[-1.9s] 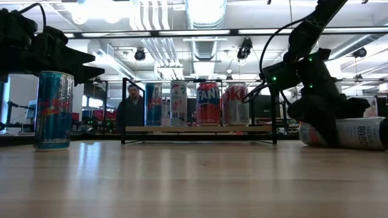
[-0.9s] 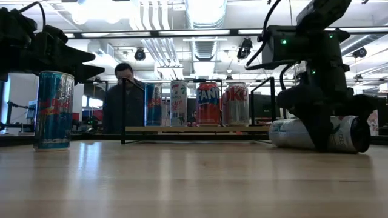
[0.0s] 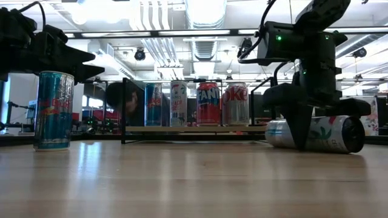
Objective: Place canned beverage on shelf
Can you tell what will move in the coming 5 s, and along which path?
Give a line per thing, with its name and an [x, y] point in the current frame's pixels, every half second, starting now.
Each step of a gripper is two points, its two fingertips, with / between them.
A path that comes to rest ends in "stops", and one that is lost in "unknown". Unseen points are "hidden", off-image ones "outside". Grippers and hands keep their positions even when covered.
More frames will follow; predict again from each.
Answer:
white Celsius Peach Vibe can: [315, 134] [317, 130] [330, 105] [345, 61] [363, 63] [381, 65] hidden hidden hidden hidden hidden
robot's right gripper: [298, 152]/[328, 157] [301, 153]/[324, 156] [324, 122]/[355, 130] outside outside outside outside outside outside outside outside

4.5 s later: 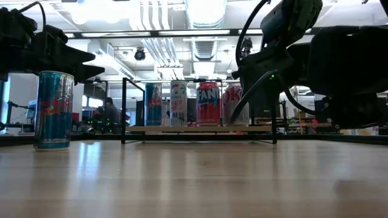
robot's right gripper: outside outside outside outside outside outside/[378, 66] outside/[369, 59] outside/[315, 36] outside outside outside

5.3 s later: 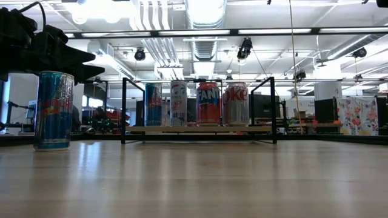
white Celsius Peach Vibe can: hidden hidden hidden hidden [384, 51] [382, 64] [379, 81] [375, 81] [376, 82] [374, 82] [372, 81]
robot's right gripper: outside outside outside outside outside [382, 17]/outside outside outside/[383, 43] outside [367, 21]/outside [351, 32]/outside

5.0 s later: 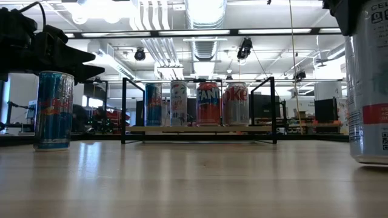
white Celsius Peach Vibe can: [372, 81] [366, 82] [357, 74] [319, 81] [266, 90] [217, 99] [202, 103] [195, 106] [189, 108] stops
robot's right gripper: [351, 32]/outside [336, 28]/outside [321, 36]/[362, 43] [287, 39]/[322, 44] [236, 55]/[268, 64] [195, 66]/[219, 74] [182, 77]/[203, 84] [178, 81]/[196, 88] [176, 80]/[197, 89] [173, 79]/[199, 89] [173, 78]/[207, 92]

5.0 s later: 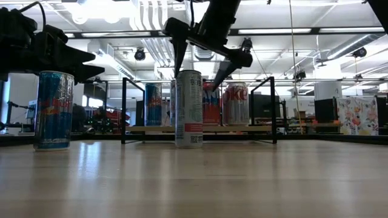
white Celsius Peach Vibe can: [189, 109] [189, 109] [188, 109] [187, 109] [187, 109] [186, 108] [188, 107] [202, 103] [218, 104] [222, 108] [222, 109]
robot's right gripper: [173, 78]/[207, 92] [179, 45]/[214, 64] [167, 65]/[197, 82] [169, 73]/[197, 88] [169, 82]/[197, 95] [173, 84]/[192, 92] [170, 82]/[195, 92] [185, 78]/[210, 84] [203, 83]/[228, 85] [213, 90]/[234, 91] [210, 91]/[233, 92]

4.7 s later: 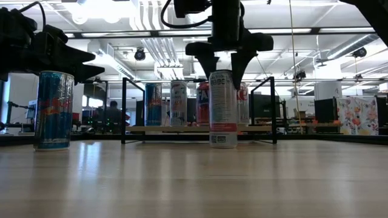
white Celsius Peach Vibe can: [223, 109] [222, 109] [222, 109] [222, 109] [222, 109] [222, 109] [221, 109] [220, 109] [227, 109] [235, 108] [239, 108]
robot's right gripper: [212, 90]/[233, 92] [207, 91]/[235, 93] [201, 90]/[238, 92] [209, 81]/[227, 84] [220, 81]/[224, 85] [226, 89]/[228, 96] [210, 92]/[217, 97] [208, 92]/[221, 97] [208, 95]/[233, 97] [222, 95]/[246, 94] [230, 96]/[253, 92]

